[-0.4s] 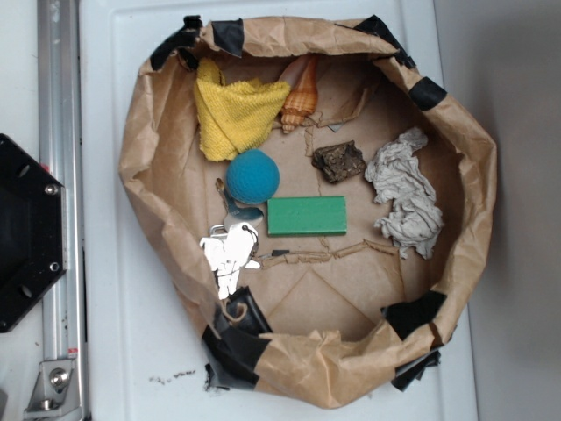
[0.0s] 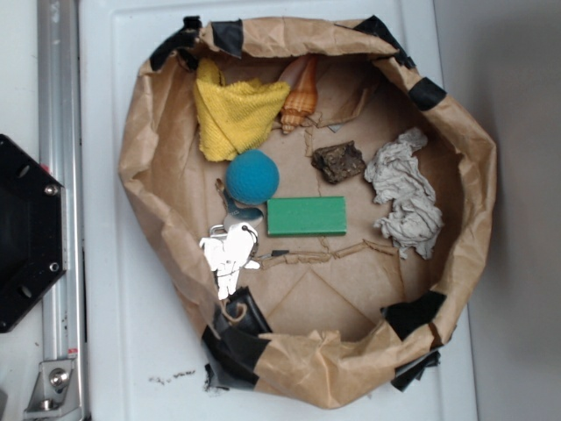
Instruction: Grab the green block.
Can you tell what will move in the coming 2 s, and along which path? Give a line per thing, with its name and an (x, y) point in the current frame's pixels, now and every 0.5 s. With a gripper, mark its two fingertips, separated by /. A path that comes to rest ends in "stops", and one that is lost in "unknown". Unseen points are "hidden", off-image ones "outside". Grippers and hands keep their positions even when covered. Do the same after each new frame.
green block: (307, 216) (307, 216) (307, 216) (302, 211) (302, 185)
crumpled gray paper: (405, 193) (405, 193) (405, 193) (411, 199) (415, 203)
black robot gripper: outside (215, 189)/(304, 184) (279, 196)/(365, 193) (268, 204)/(351, 201) (262, 186)/(348, 182)

